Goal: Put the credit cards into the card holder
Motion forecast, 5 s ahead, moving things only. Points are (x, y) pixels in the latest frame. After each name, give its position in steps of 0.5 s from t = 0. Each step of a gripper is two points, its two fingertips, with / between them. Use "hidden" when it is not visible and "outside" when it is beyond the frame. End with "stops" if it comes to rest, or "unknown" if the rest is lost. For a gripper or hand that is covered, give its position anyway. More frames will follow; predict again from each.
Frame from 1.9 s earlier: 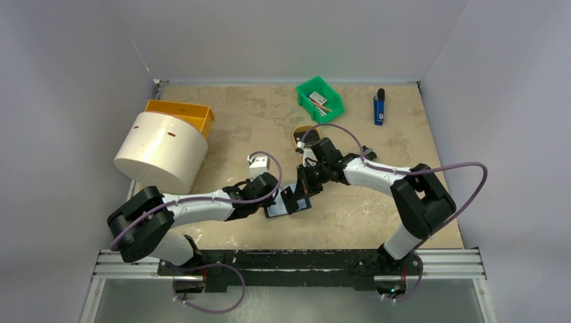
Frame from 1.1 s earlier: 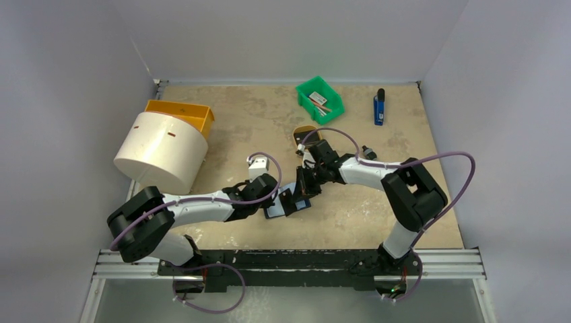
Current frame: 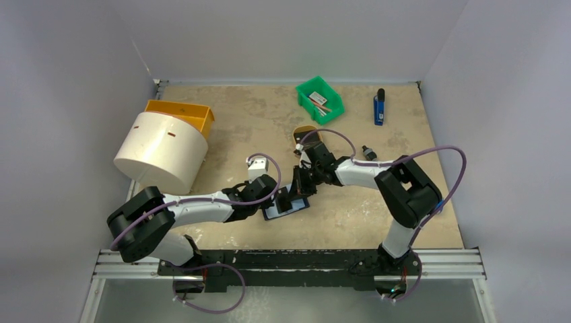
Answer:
black credit card: (283, 200) (281, 202) (278, 205) (277, 205) (274, 206) (274, 206) (275, 207) (275, 207) (273, 207) (272, 208) (269, 209)
robot's left gripper: (268, 196)/(269, 196) (267, 196)/(268, 196) (263, 195)/(264, 195) (258, 201)/(259, 201) stops
robot's right gripper: (287, 200)/(287, 200) (286, 202)/(286, 202) (283, 205)/(283, 205) (282, 205)/(282, 205) (279, 206)/(279, 206) (275, 207)/(278, 208) (278, 210)/(278, 210) (279, 209)/(279, 209) (276, 209)/(277, 209) (274, 206)/(280, 207) (269, 208)/(275, 210)

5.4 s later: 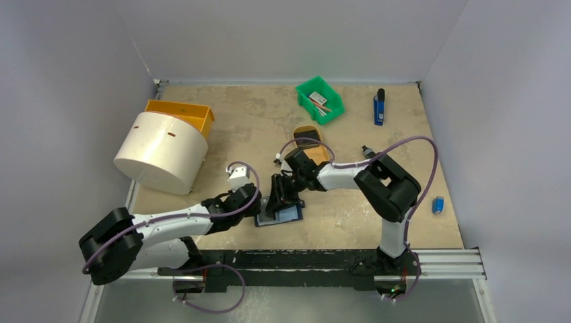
robot's left gripper: (255, 203)/(259, 202) (253, 197)/(261, 196) (255, 184)/(263, 183) (253, 180)/(262, 178) (250, 183)/(258, 181) stops
robot's right gripper: (267, 210)/(272, 211) (273, 205)/(282, 205) (307, 162)/(316, 164) (308, 145)/(316, 156) (302, 136)/(308, 148) (303, 140)/(307, 148) (305, 142)/(308, 148) (305, 143)/(308, 148) (304, 141)/(307, 148) (302, 136)/(305, 143) (304, 138)/(309, 149)

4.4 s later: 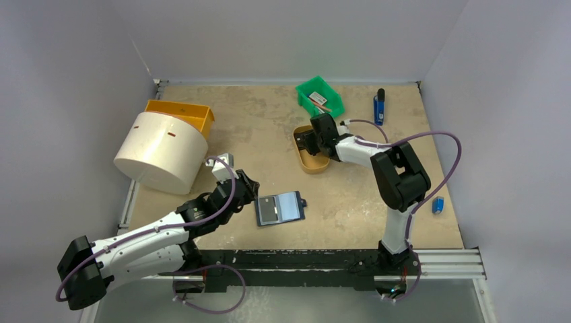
black credit card: (306, 138) (306, 138) (306, 138) (306, 138) (306, 138) (306, 138) (306, 138) (307, 138) (310, 145) (310, 194) (311, 195)
robot's left gripper: (251, 185)/(258, 183) (251, 185)/(258, 184) (251, 186)/(258, 184) (251, 186)/(258, 184) (251, 186)/(258, 184) (251, 186)/(258, 184) (251, 186)/(258, 184) (251, 186)/(258, 184) (254, 184)/(261, 183) (277, 193)/(290, 193) (282, 198)/(296, 200)
robot's right gripper: (302, 137)/(305, 144) (304, 138)/(309, 149) (304, 135)/(309, 147) (305, 138)/(310, 147) (307, 140)/(310, 146) (308, 142)/(310, 146) (309, 142)/(310, 143) (313, 134)/(313, 134) (317, 132)/(317, 132) (313, 195)/(313, 195) (314, 196)/(314, 196)

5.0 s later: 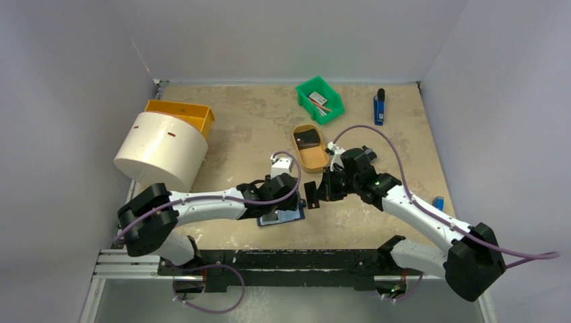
black credit card: (311, 195) (312, 196) (314, 195) (315, 194) (317, 195) (315, 199) (305, 211) (299, 212) (295, 215) (289, 215) (282, 210)
robot's left gripper: (282, 198)/(297, 200) (281, 202)/(290, 204) (282, 202)/(285, 202) (281, 197)/(294, 200) (282, 203)/(294, 206) (287, 203)/(289, 203) (281, 204)/(282, 204) (279, 205)/(280, 205) (278, 203)/(279, 204) (273, 200)/(277, 201) (263, 194)/(272, 194)
robot's right gripper: (314, 196)/(314, 196) (315, 198)/(315, 198) (313, 199)/(313, 199) (317, 195)/(317, 195) (319, 197)/(319, 197) (318, 198)/(318, 198) (308, 212)/(308, 212) (301, 211)/(301, 211) (296, 213)/(296, 213) (291, 213)/(291, 213) (284, 209)/(284, 209)

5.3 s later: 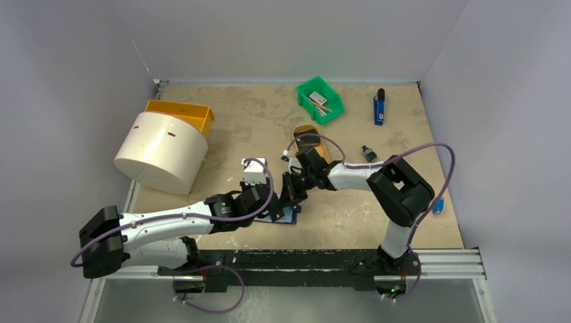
robot's left gripper: (264, 192)/(270, 193) (258, 205)/(259, 205) (257, 205)/(258, 205) (257, 205)/(258, 205) (257, 205)/(258, 205) (256, 206)/(257, 206) (252, 206)/(253, 206) (246, 205)/(247, 205) (248, 206)/(249, 206) (248, 204)/(249, 204) (237, 206)/(238, 205)

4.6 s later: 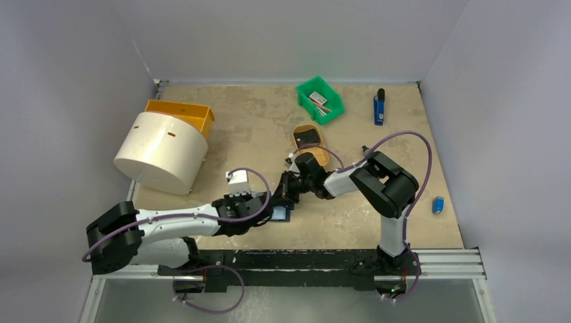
robot's left gripper: (244, 203)/(245, 203) (240, 205)/(241, 204) (244, 203)/(245, 203) (248, 203)/(249, 202) (250, 204)/(251, 203) (250, 204)/(251, 204) (254, 195)/(255, 195) (260, 201)/(261, 201) (260, 199)/(261, 199) (266, 192)/(267, 192) (259, 190)/(260, 190)
robot's right gripper: (268, 205)/(268, 205) (267, 205)/(267, 205) (266, 205)/(266, 205) (266, 202)/(266, 202) (264, 202)/(268, 205) (264, 202)/(270, 205) (263, 200)/(270, 202) (268, 200)/(276, 202) (274, 199)/(281, 200) (306, 160)/(315, 162) (308, 142)/(317, 151)

